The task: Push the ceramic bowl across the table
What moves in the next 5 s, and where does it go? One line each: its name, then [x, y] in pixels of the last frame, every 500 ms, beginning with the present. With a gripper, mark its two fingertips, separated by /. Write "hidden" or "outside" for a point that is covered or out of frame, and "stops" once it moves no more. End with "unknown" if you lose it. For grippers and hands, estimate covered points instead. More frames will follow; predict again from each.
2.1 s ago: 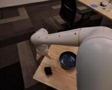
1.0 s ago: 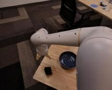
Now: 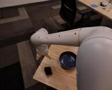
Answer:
robot's right gripper: [39, 59]/[50, 58] [39, 59]/[50, 58] [39, 59]/[50, 58] [39, 59]/[50, 58] [39, 59]/[50, 58] [40, 58]/[51, 57] [50, 61]/[61, 61] [50, 61]/[61, 61] [49, 67]/[61, 68] [49, 73]/[61, 72] [52, 70]/[63, 70]

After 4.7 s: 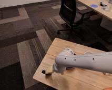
black rectangular block: [47, 72] [48, 71] [48, 69] [49, 65] stops
robot's right gripper: [50, 73]/[62, 72] [51, 68]/[62, 67] [46, 64]/[57, 61] [48, 66]/[59, 64] [56, 66]/[67, 67] [56, 67]/[67, 68] [56, 67]/[67, 68] [58, 63]/[68, 63] [56, 62]/[66, 61] [56, 62]/[66, 61] [53, 62]/[63, 60]

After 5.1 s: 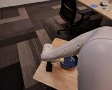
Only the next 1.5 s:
black rectangular block: [49, 65] [49, 65] [47, 65] [38, 65]
robot's right gripper: [53, 62]/[63, 59] [53, 64]/[62, 61] [50, 65]/[58, 61] [40, 57]/[48, 51]

